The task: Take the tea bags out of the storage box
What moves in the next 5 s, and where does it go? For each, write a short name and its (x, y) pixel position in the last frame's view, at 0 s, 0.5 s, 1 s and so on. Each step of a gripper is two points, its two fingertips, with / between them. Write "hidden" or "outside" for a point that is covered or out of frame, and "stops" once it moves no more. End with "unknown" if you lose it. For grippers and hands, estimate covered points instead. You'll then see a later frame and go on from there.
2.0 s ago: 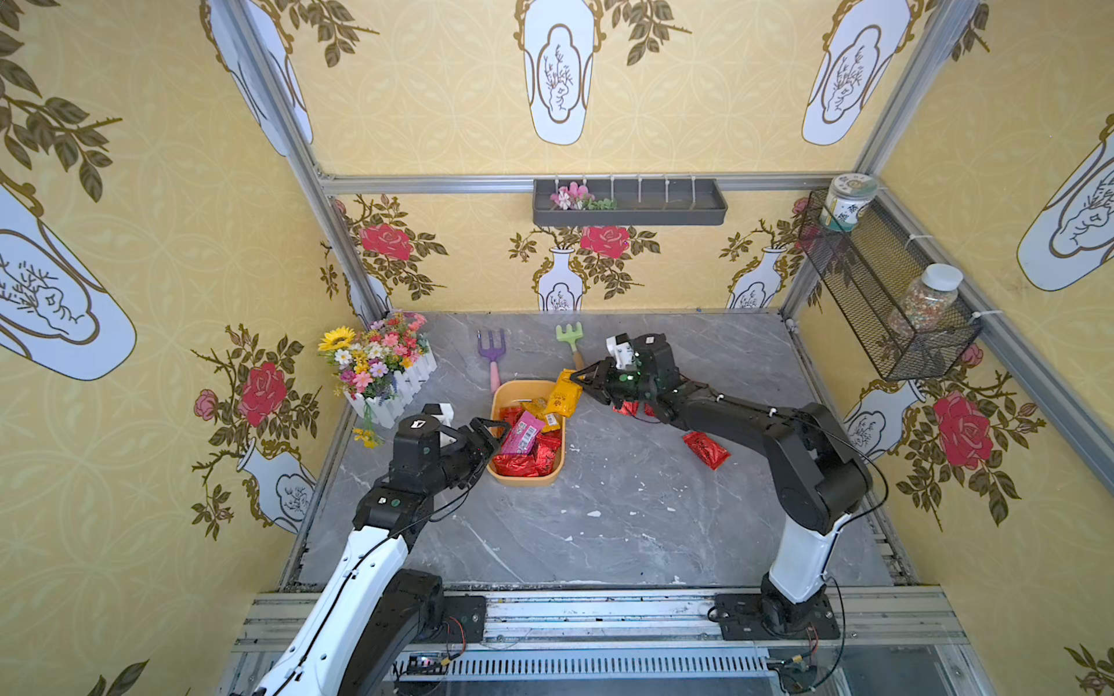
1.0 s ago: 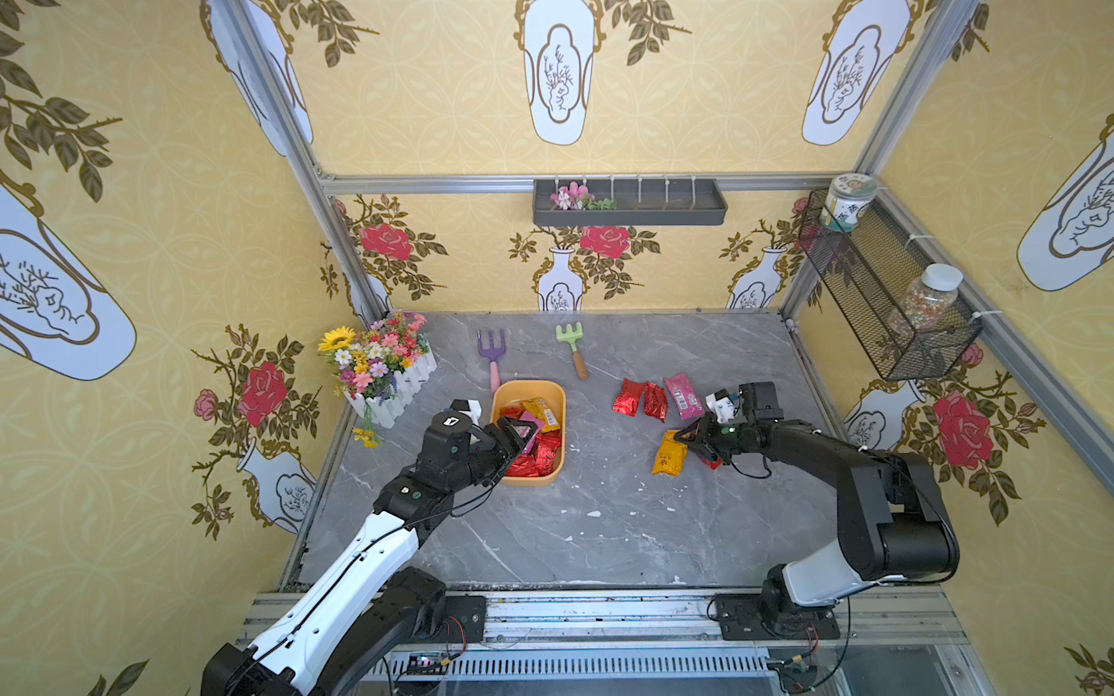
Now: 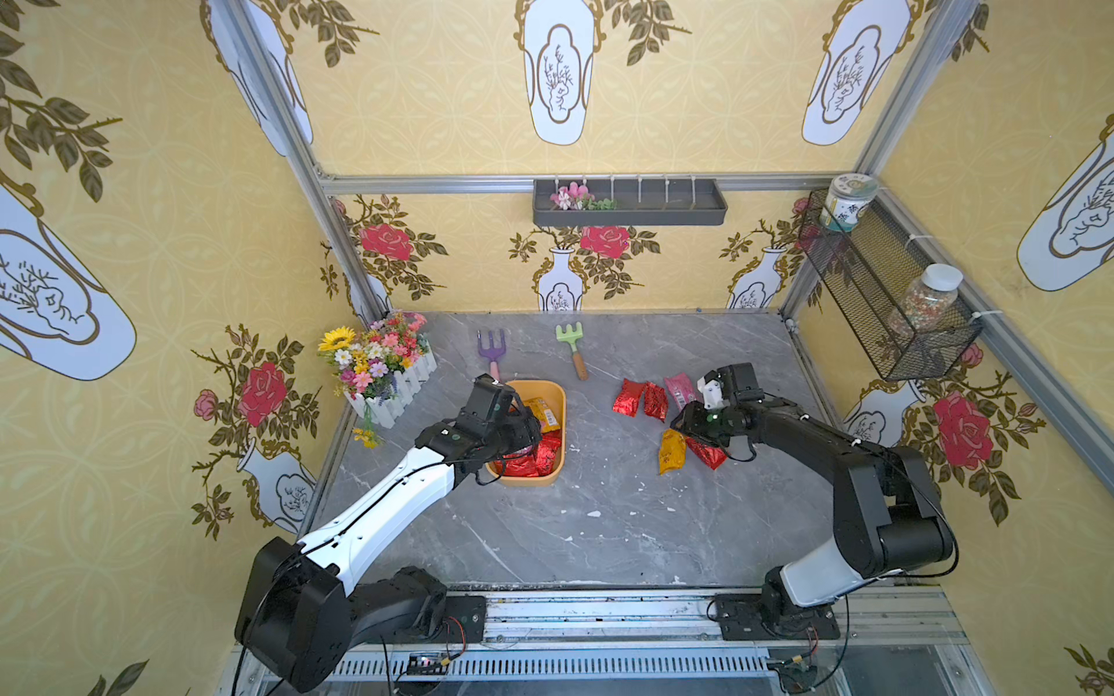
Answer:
pink tea bag: (522, 433) hidden (520, 435) (520, 436) (520, 435) (536, 430) (589, 435) (641, 453) stops
robot's left gripper: (508, 437)/(539, 424) (504, 431)/(540, 424) (508, 431)/(544, 430) (510, 432)/(544, 433) (515, 426)/(539, 427) (517, 402)/(541, 401) (578, 420)/(602, 416) (629, 439)/(651, 433) (629, 440)/(654, 432) (631, 423)/(658, 415) (579, 400)/(612, 389)
robot's right gripper: (671, 425)/(686, 432) (668, 411)/(693, 415) (624, 460)/(647, 451) (599, 478)/(620, 469) (602, 478)/(623, 469) (615, 465)/(636, 458) (666, 445)/(688, 447) (682, 453)/(704, 457) (682, 456)/(704, 460) (679, 451)/(701, 455) (634, 440)/(657, 439)

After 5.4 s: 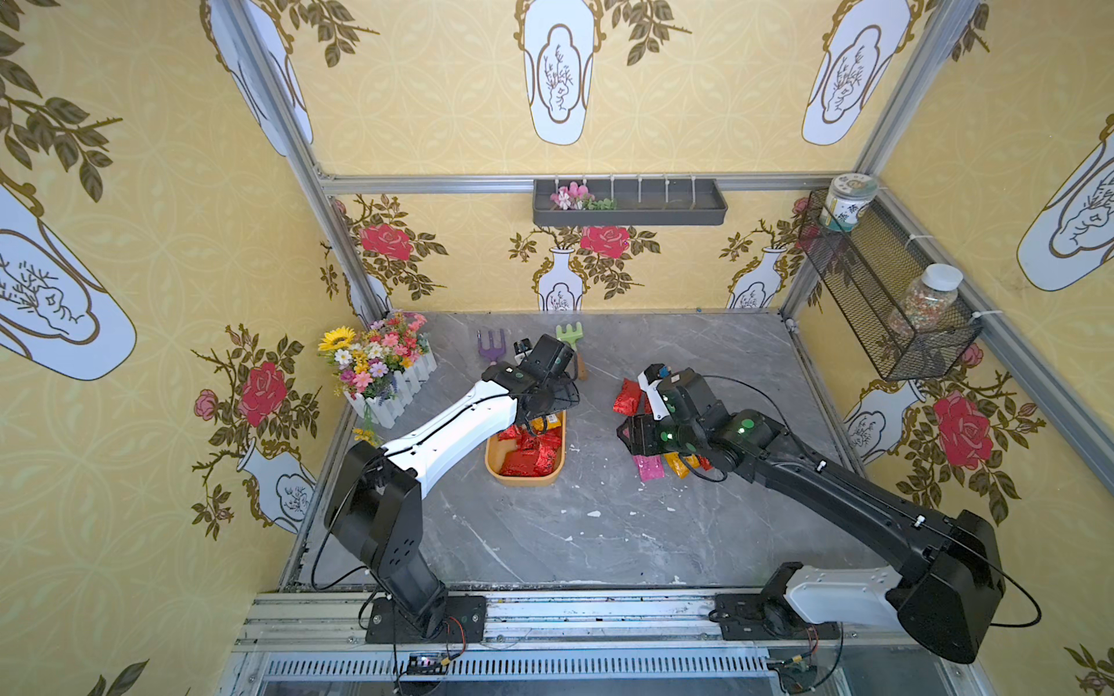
small yellow tea bag: (543, 419) (543, 419) (543, 419) (543, 419) (543, 419) (547, 412) (572, 397) (586, 397) (596, 400) stops
robot's left gripper: (530, 407)/(566, 394) (526, 413)/(561, 401) (526, 416)/(556, 405) (527, 417)/(552, 408) (530, 416)/(551, 409) (527, 405)/(548, 398) (562, 382)/(584, 378) (589, 384)/(610, 385) (587, 391)/(607, 392) (589, 394)/(612, 395) (589, 383)/(617, 382)
robot's right gripper: (618, 432)/(645, 428) (628, 439)/(655, 435) (634, 439)/(661, 436) (637, 437)/(663, 435) (637, 440)/(663, 438) (642, 438)/(668, 436) (655, 432)/(680, 432) (665, 436)/(691, 436) stops

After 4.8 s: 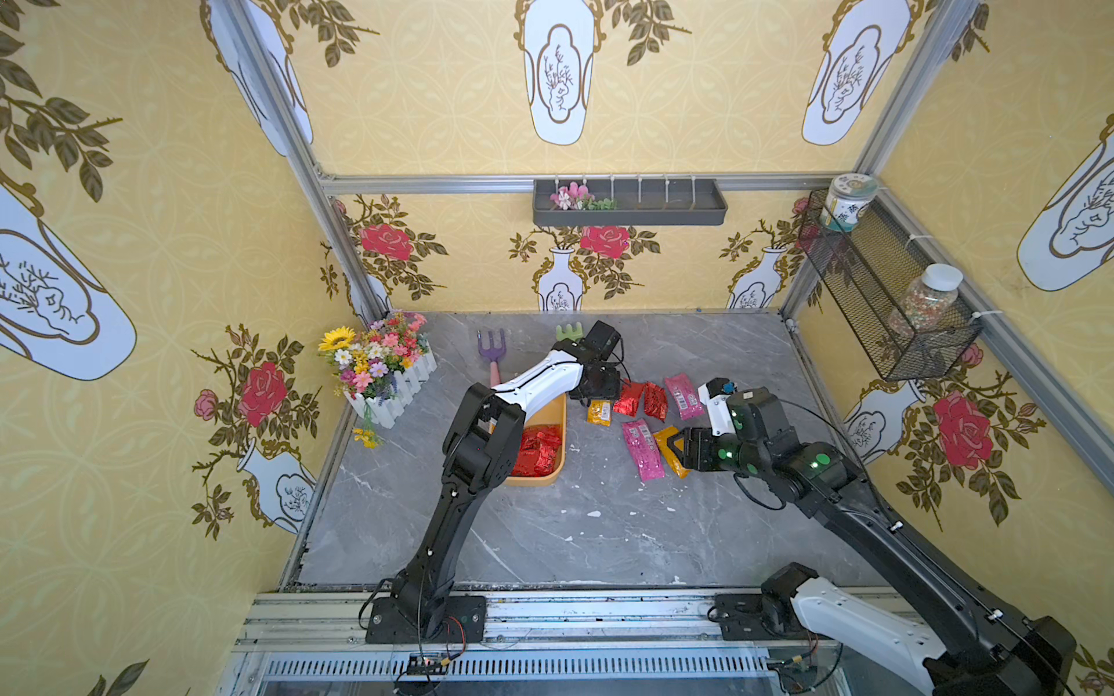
red tea bag: (527, 445) (527, 445) (527, 445) (527, 446) (527, 449) (527, 451) (527, 451) (527, 450) (521, 439) (534, 428) (597, 439)
robot's left gripper: (588, 392)/(615, 392) (581, 375)/(610, 374) (526, 401)/(556, 395) (526, 424)/(545, 420) (535, 431)/(553, 427) (537, 433)/(553, 430) (540, 435)/(550, 433) (543, 435)/(545, 435) (543, 413)/(544, 412) (545, 396)/(546, 396) (597, 420)/(599, 420)
robot's right gripper: (669, 442)/(695, 442) (659, 444)/(684, 444) (602, 435)/(623, 432) (580, 441)/(599, 437) (583, 442)/(602, 439) (584, 443)/(604, 440) (584, 442)/(604, 440) (584, 442)/(604, 439) (585, 442)/(604, 439) (612, 420)/(631, 419) (652, 425)/(672, 424)

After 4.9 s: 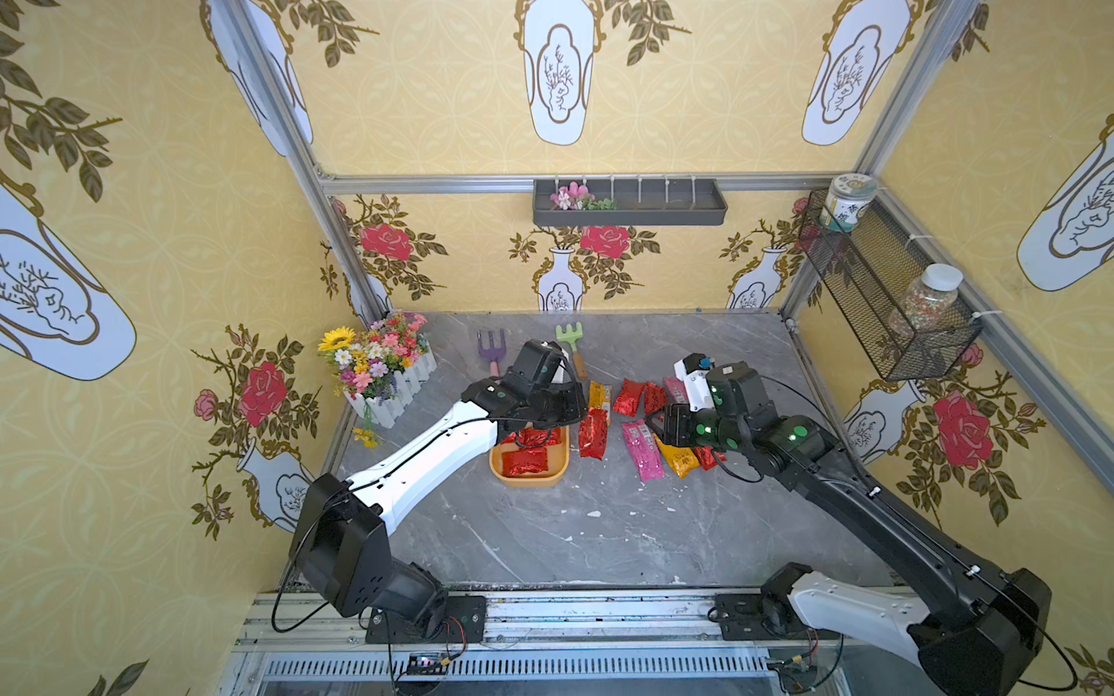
red tea bag: (594, 433) (608, 453) (615, 463) stops
robot's left gripper: (586, 409)/(587, 408) (610, 437)/(612, 436) (607, 442)/(609, 441) (594, 413)/(616, 406) (514, 414)/(542, 399) (473, 443)/(503, 418) (463, 461)/(493, 432) stops
robot's right gripper: (646, 419)/(666, 419) (662, 437)/(683, 437) (664, 442)/(685, 442) (653, 434)/(674, 434) (575, 426)/(596, 422) (520, 422)/(543, 417) (504, 421)/(526, 416) (509, 418)/(530, 414) (505, 418)/(524, 416) (506, 418)/(520, 418) (510, 410)/(522, 410)

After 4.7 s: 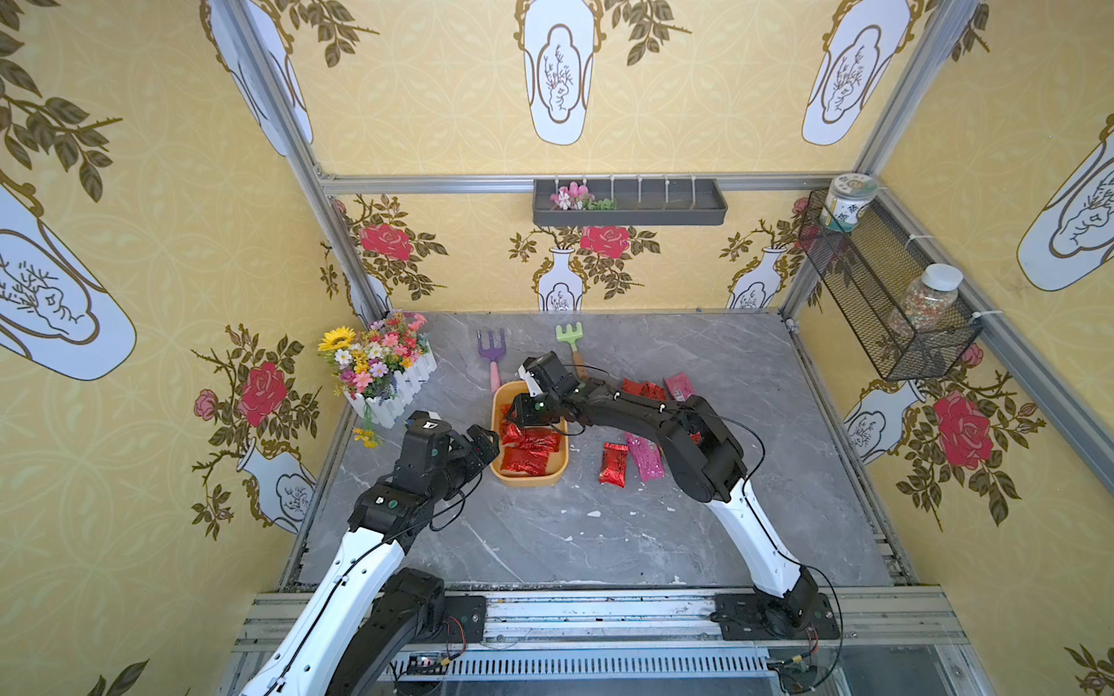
red tea bag: (515, 425) (524, 416) (565, 411) (605, 461) (620, 502) (618, 517) stops
robot's left gripper: (466, 464)/(496, 435) (472, 457)/(502, 428) (514, 442)/(547, 418) (540, 444)/(573, 423) (557, 471)/(592, 452) (548, 468)/(583, 447) (514, 454)/(546, 428) (489, 449)/(513, 419) (487, 456)/(511, 426) (480, 464)/(504, 433) (480, 467)/(503, 435)
robot's right gripper: (507, 416)/(520, 416) (518, 404)/(530, 405) (562, 395)/(573, 396) (605, 444)/(617, 443) (632, 510)/(646, 510) (628, 500)/(644, 501) (611, 462)/(633, 456) (554, 446)/(572, 428) (534, 445)/(550, 422) stops

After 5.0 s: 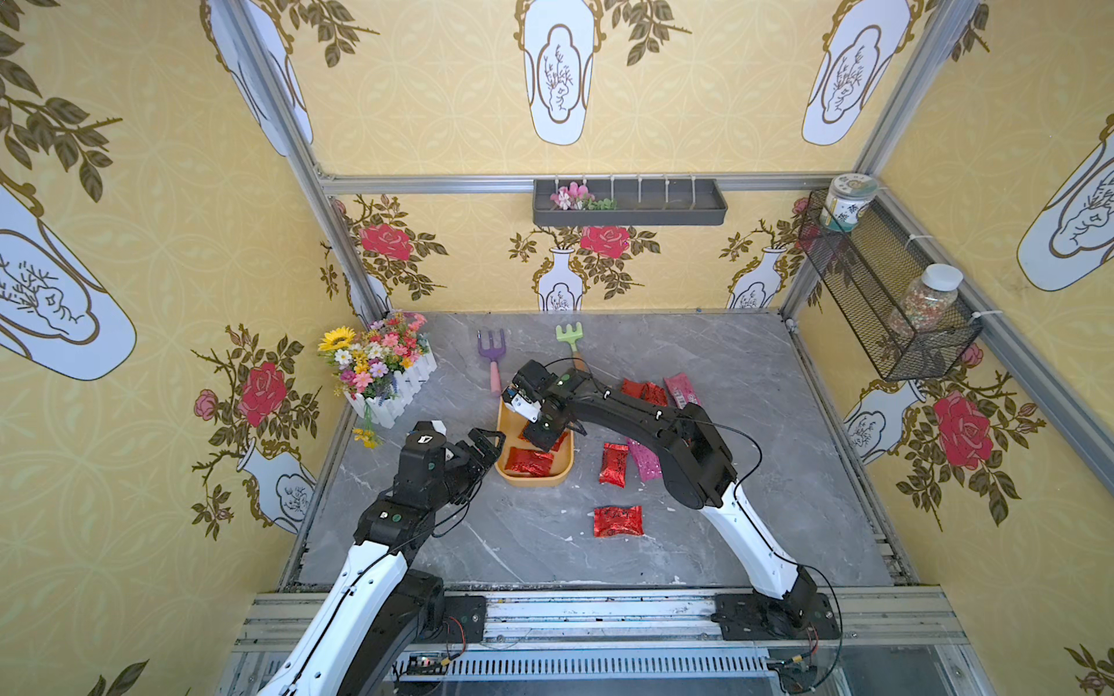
red tea bag: (545, 437) (543, 435) (533, 416) (547, 400) (628, 447) (661, 503) stops
robot's left gripper: (480, 467)/(503, 435) (481, 467)/(504, 436) (480, 455)/(503, 423) (505, 440)/(533, 414) (542, 455)/(574, 433) (555, 465)/(588, 444) (535, 456)/(568, 433) (495, 454)/(522, 425) (478, 463)/(500, 430) (467, 466)/(487, 432) (462, 472)/(482, 437)
robot's right gripper: (536, 443)/(549, 424) (535, 445)/(546, 430) (529, 425)/(542, 413) (545, 413)/(560, 402) (629, 464)/(648, 456) (657, 507)/(678, 501) (649, 500)/(675, 494) (605, 462)/(630, 450) (545, 453)/(565, 434) (521, 465)/(539, 443) (519, 477)/(535, 454)

